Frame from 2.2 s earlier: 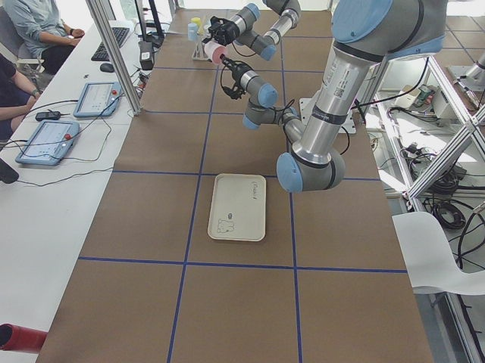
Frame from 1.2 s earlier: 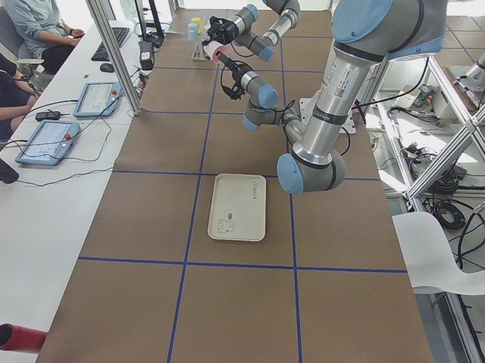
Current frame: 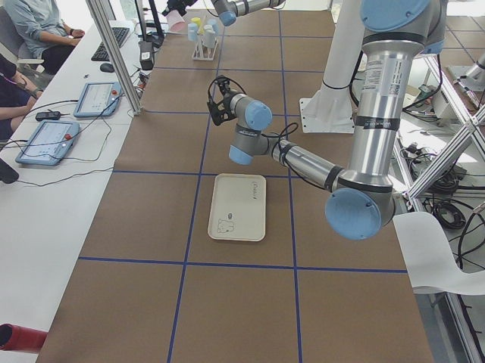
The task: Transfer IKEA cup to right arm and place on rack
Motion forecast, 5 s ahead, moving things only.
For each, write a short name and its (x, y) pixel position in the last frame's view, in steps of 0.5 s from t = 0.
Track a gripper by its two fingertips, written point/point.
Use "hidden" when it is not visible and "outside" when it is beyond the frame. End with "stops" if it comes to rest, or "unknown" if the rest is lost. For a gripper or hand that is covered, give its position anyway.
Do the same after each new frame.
pink cup: (176, 22) (172, 17) (176, 16) (179, 18) (183, 21) (186, 23) (189, 26) (190, 28) (191, 30) (193, 32) (193, 34)
robot's left gripper: (224, 104)/(217, 83) (212, 144)/(211, 120) (202, 174)/(206, 151) (205, 200)/(216, 180) (207, 207)/(218, 187) (208, 210)/(218, 190) stops
robot's right gripper: (163, 16)/(167, 22) (160, 15)/(164, 13) (166, 15)/(168, 9) (169, 16)/(171, 10) (175, 22)/(177, 16) (180, 24)/(181, 18) (179, 22)/(181, 16) (182, 25)/(183, 19) (185, 26)/(186, 20) (186, 28)/(187, 22) (187, 30)/(188, 22)

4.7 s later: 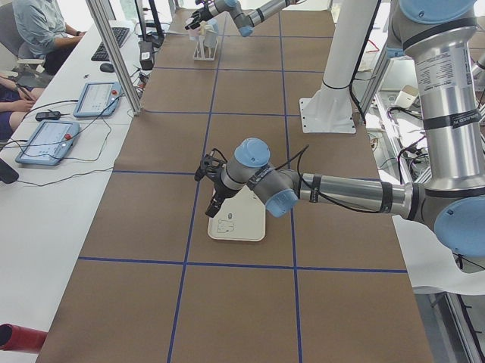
robot's left gripper: (208, 213)/(218, 193) (208, 213)/(218, 193) (206, 212)/(217, 192) (205, 213)/(216, 193) (203, 219)/(216, 200) (207, 229)/(221, 210) (218, 242)/(231, 221) (224, 250)/(235, 228) (223, 253)/(232, 230) (203, 254)/(213, 230) (199, 265)/(209, 239)
robot's right gripper: (186, 29)/(187, 23) (186, 30)/(188, 21) (186, 16)/(187, 9) (199, 1)/outside (215, 3)/outside (225, 3)/outside (233, 10)/(230, 3) (231, 10)/(230, 4) (230, 9)/(230, 3) stops

